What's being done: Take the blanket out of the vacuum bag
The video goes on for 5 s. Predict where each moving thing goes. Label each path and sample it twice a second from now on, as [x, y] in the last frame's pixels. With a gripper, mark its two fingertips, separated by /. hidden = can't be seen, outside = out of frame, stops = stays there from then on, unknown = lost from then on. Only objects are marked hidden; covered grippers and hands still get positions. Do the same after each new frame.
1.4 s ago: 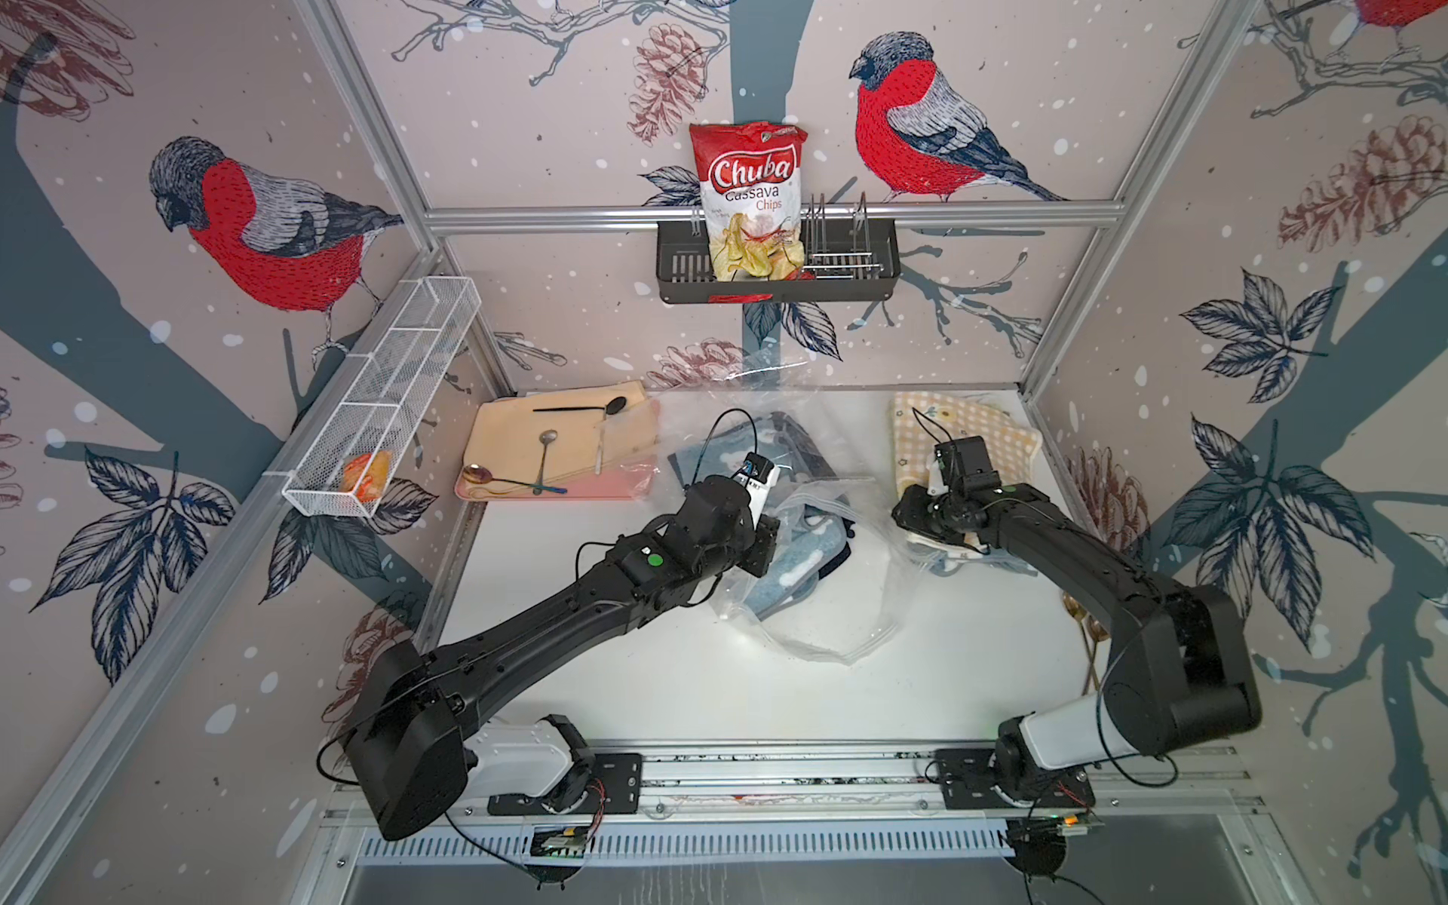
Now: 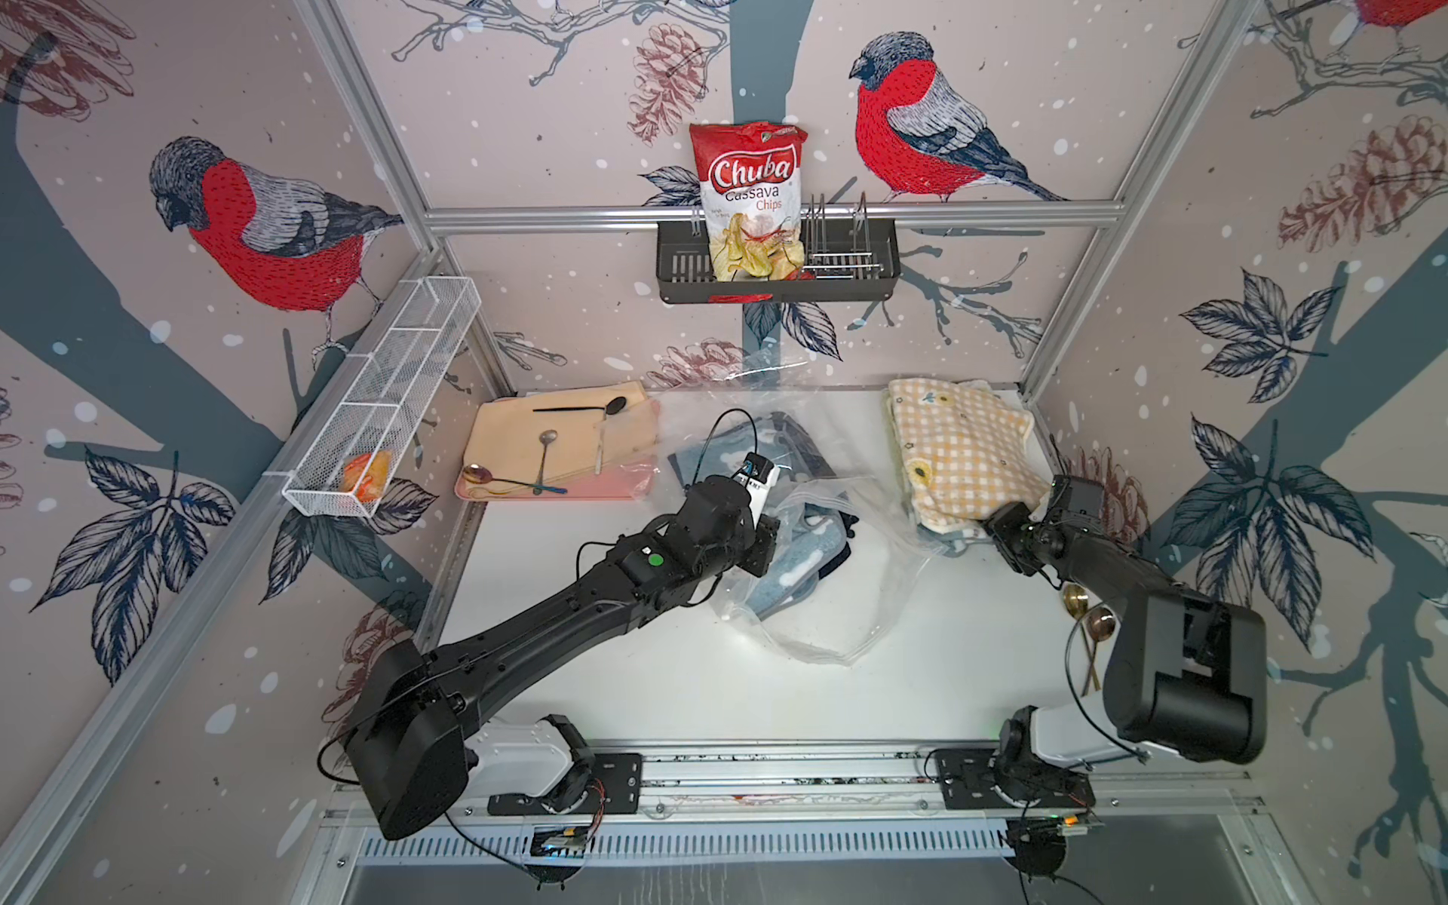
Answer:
robot's right gripper: [981, 521]/[996, 543] [985, 511]/[1001, 533] [943, 504]/[964, 521] [869, 535]/[892, 542] [870, 538]/[889, 550] [834, 545]/[854, 555] [832, 558]/[850, 569] [821, 565]/[837, 579] [806, 570]/[820, 588] [794, 567]/[808, 586] [796, 611]/[819, 617]

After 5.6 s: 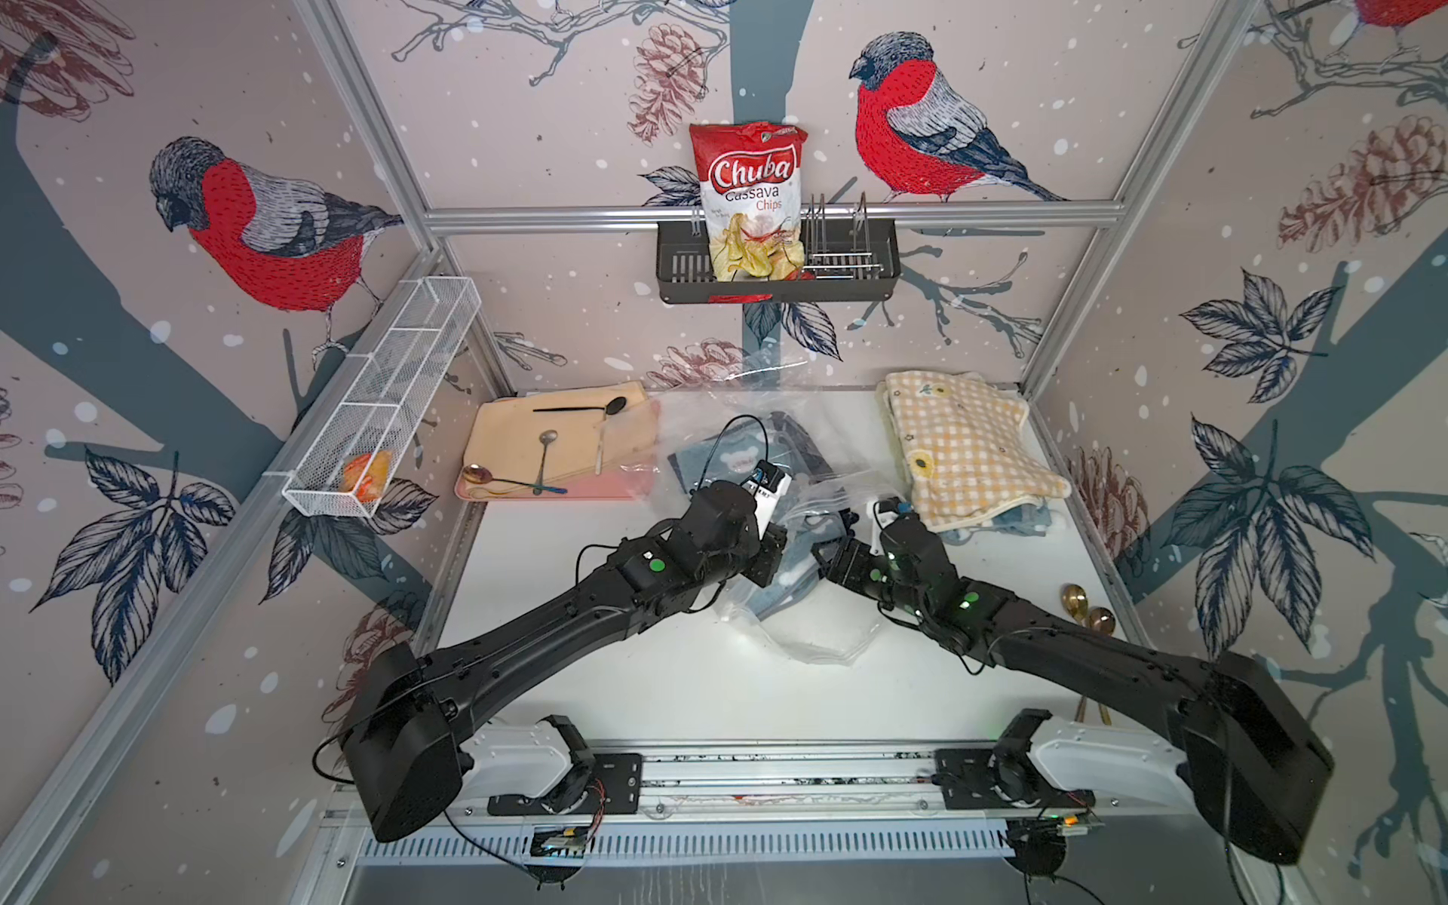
light blue bear-print blanket: [769, 511] [769, 511] [769, 511] [768, 509] [765, 501] [766, 506] [767, 509] [766, 507] [769, 511] [797, 544] [850, 536]
robot's right gripper: [814, 548]/[836, 558] [810, 578]/[834, 592] [799, 578]/[817, 599] [789, 574]/[794, 582] [792, 541]/[793, 542] [791, 574]/[800, 589] [787, 557]/[795, 575] [785, 547]/[790, 558] [787, 530]/[787, 531] [808, 542]/[809, 543] [872, 502]/[872, 502]

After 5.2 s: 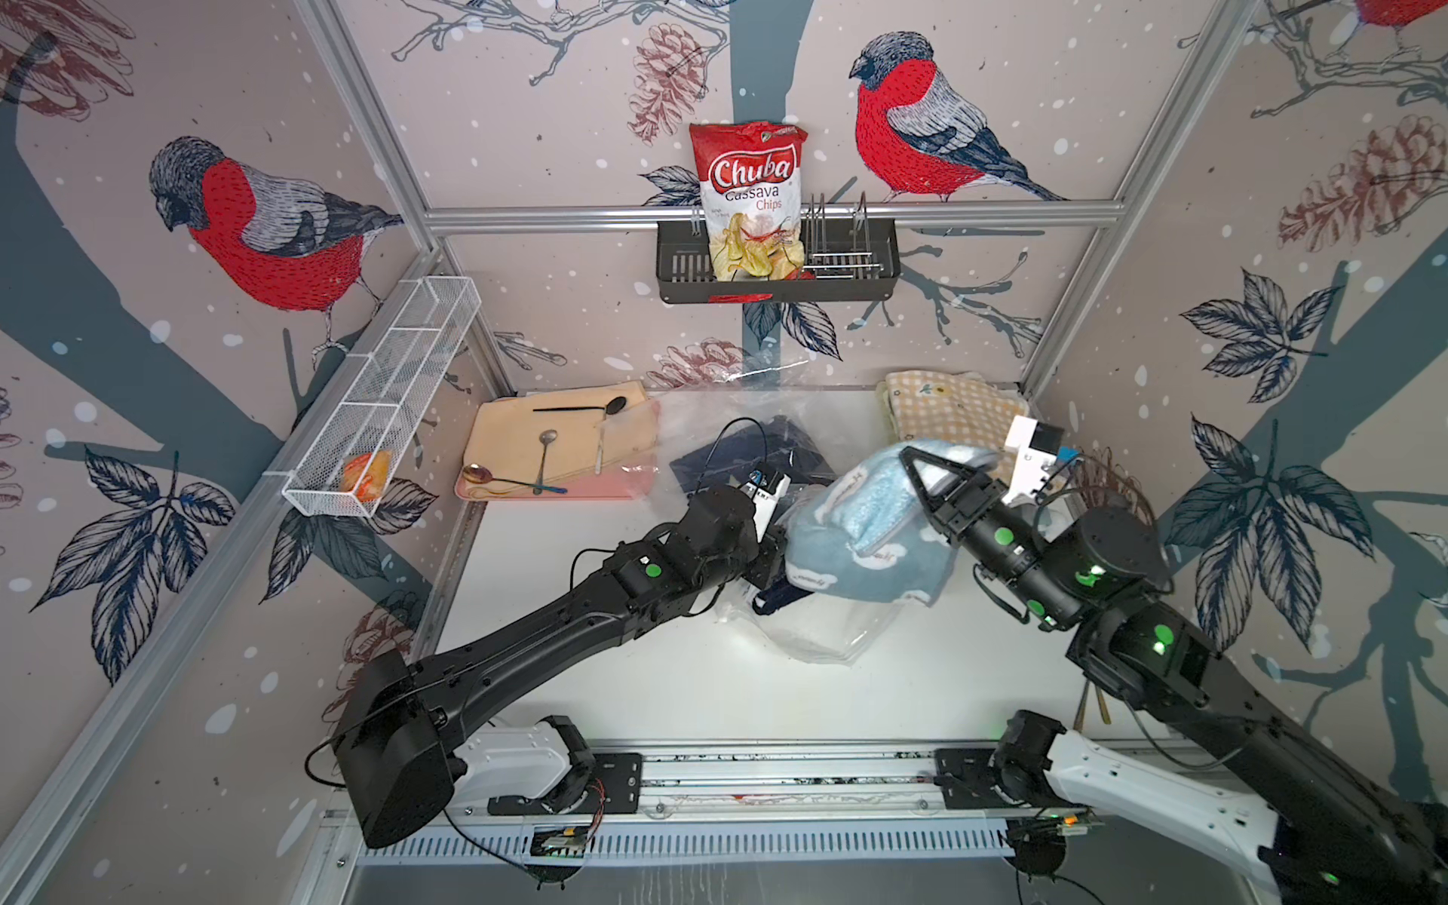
light blue bear-print blanket: [878, 527] [980, 414] [1002, 412] [1013, 348] [1005, 337] [963, 438] [968, 443] stops
robot's right gripper: [905, 450]/[905, 450] [1028, 309]/[1029, 310] [1051, 370]/[1051, 370] [1042, 334]/[1042, 335] [1008, 391]/[1008, 392] [984, 448]/[984, 449] [1020, 520]/[1026, 553] [1014, 444]/[1018, 451] [977, 475]/[986, 492] [997, 438]/[1011, 462] [985, 455]/[1005, 477]

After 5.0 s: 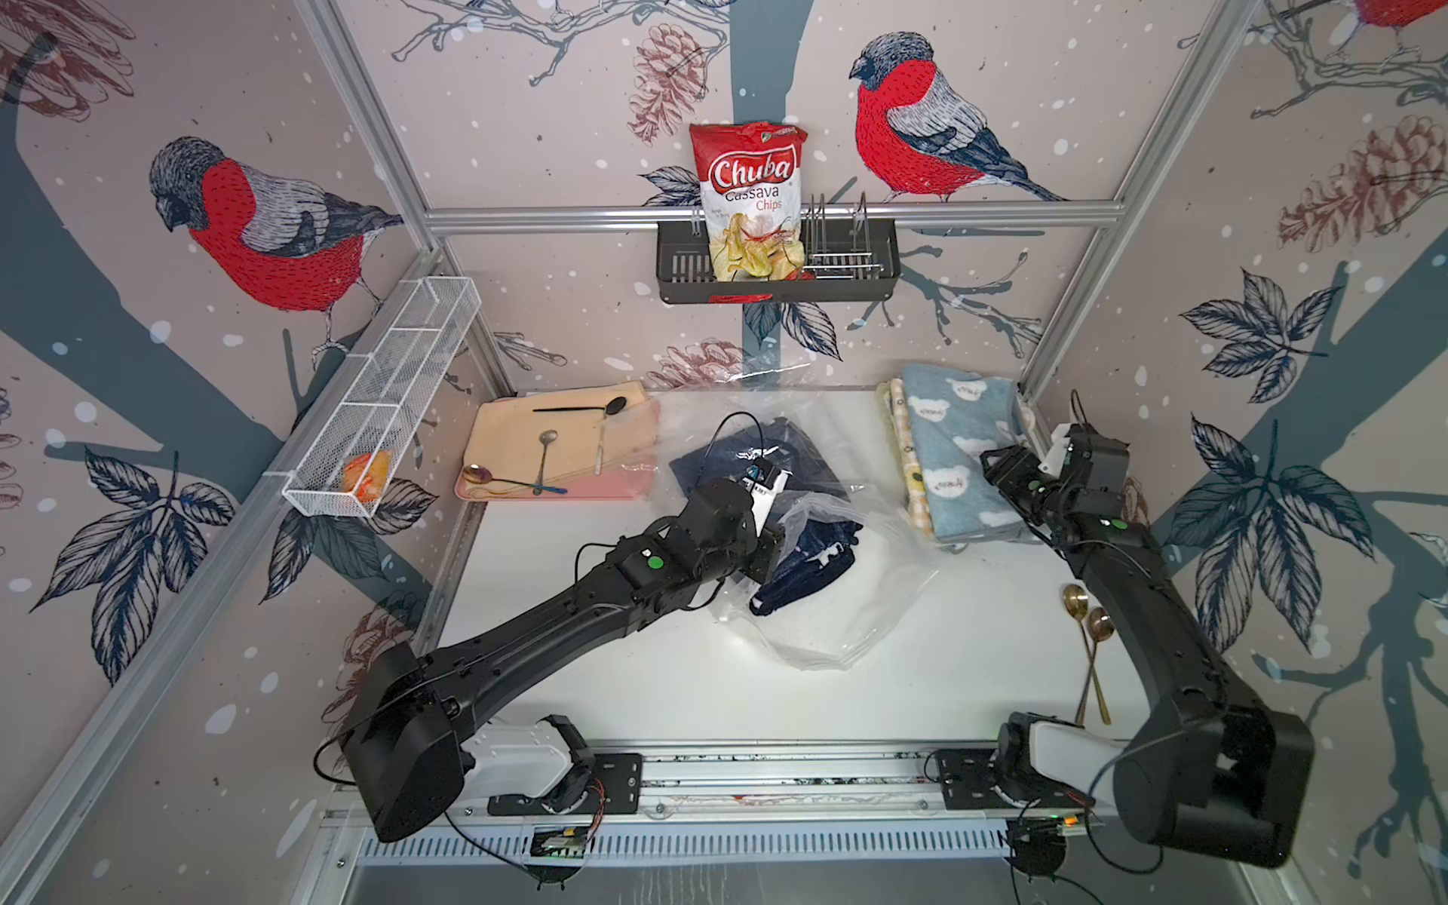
robot's right gripper: [985, 455]/[1005, 477] [1008, 454]/[1019, 470] [1023, 464]/[1035, 486] [977, 452]/[994, 471] [903, 517]/[912, 522] [850, 580]/[860, 580] [817, 619]/[831, 618] [813, 607]/[828, 606] [831, 561]/[849, 566] [822, 557]/[841, 565] [819, 580]/[835, 600]

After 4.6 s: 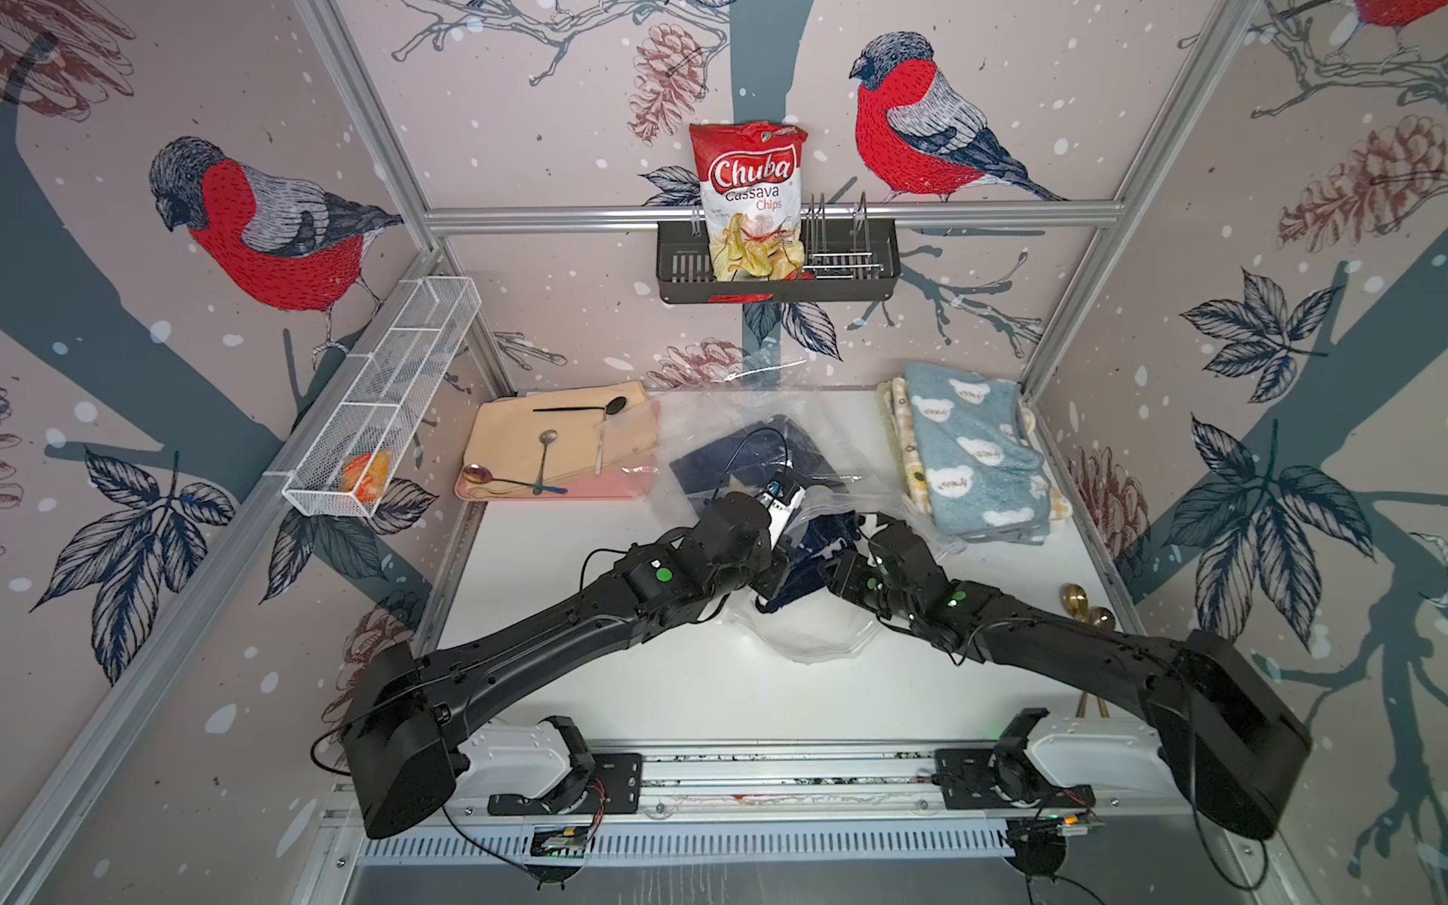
navy star-print blanket: [774, 507] [774, 507] [774, 507] [774, 507] [774, 502] [774, 502] [772, 502] [770, 500] [807, 533] [856, 555] [918, 500]
robot's right gripper: [819, 567]/[838, 576] [820, 579]/[836, 601] [813, 564]/[825, 590] [803, 559]/[806, 566] [803, 550]/[808, 560] [796, 558]/[806, 586] [792, 542]/[798, 560] [790, 527]/[791, 528] [800, 552]/[801, 553] [881, 525]/[882, 527] [964, 381]/[965, 382]

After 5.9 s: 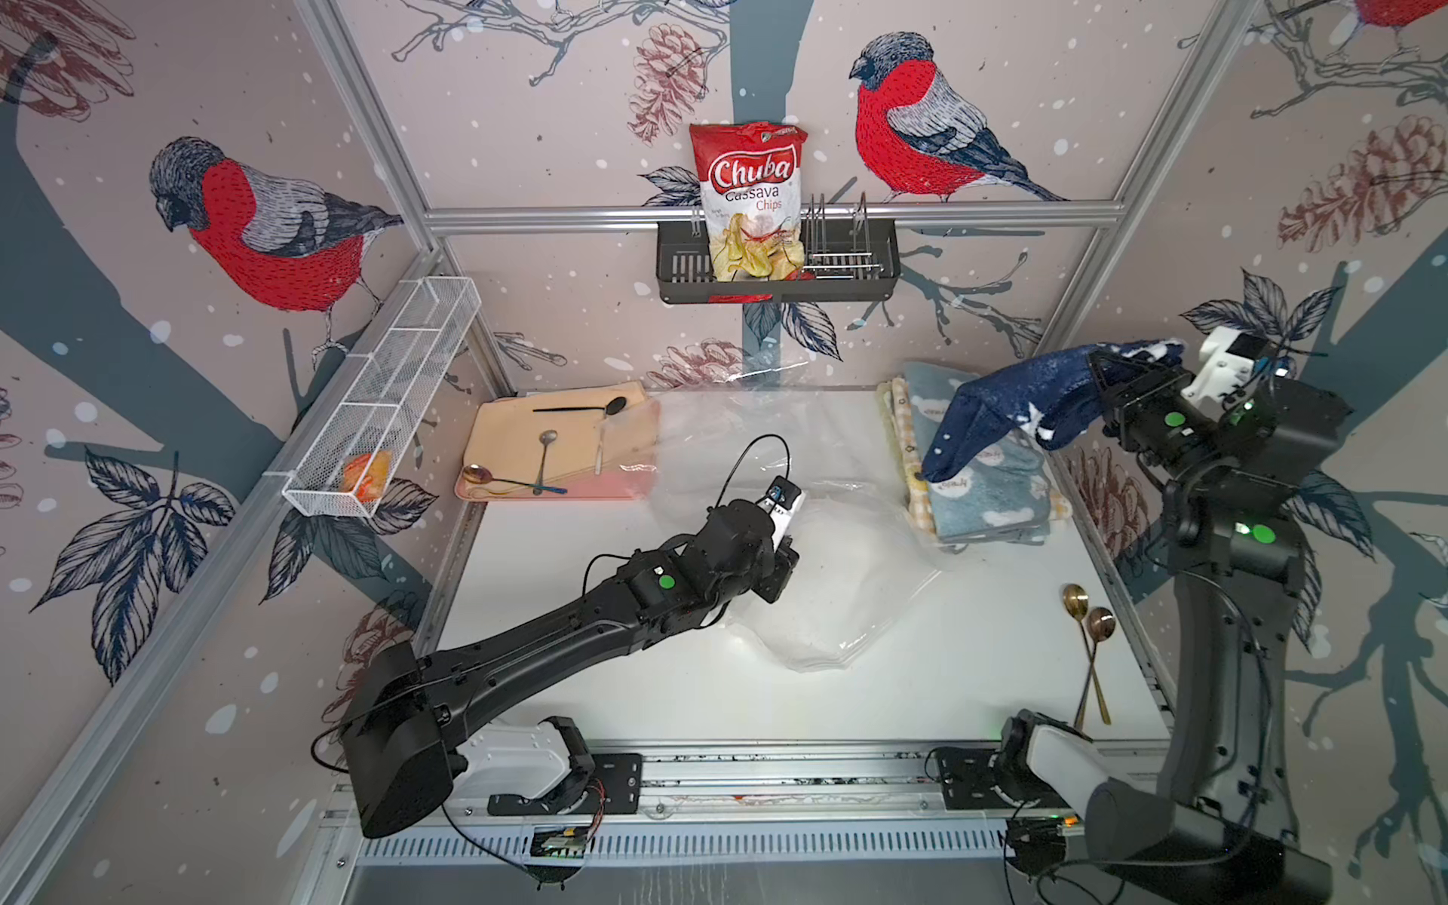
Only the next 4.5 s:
navy star-print blanket: [1029, 403] [1005, 409] [981, 416] [962, 419] [966, 432] [966, 432] [965, 428] [965, 423] stops
robot's right gripper: [1089, 353]/[1089, 354] [1027, 352]/[1027, 354] [1000, 395]/[1001, 397] [1003, 435]/[1003, 437] [997, 467]/[1010, 490] [999, 483]/[1016, 498] [939, 481]/[980, 488] [954, 503]/[1012, 506] [992, 485]/[992, 485] [957, 466]/[958, 466]

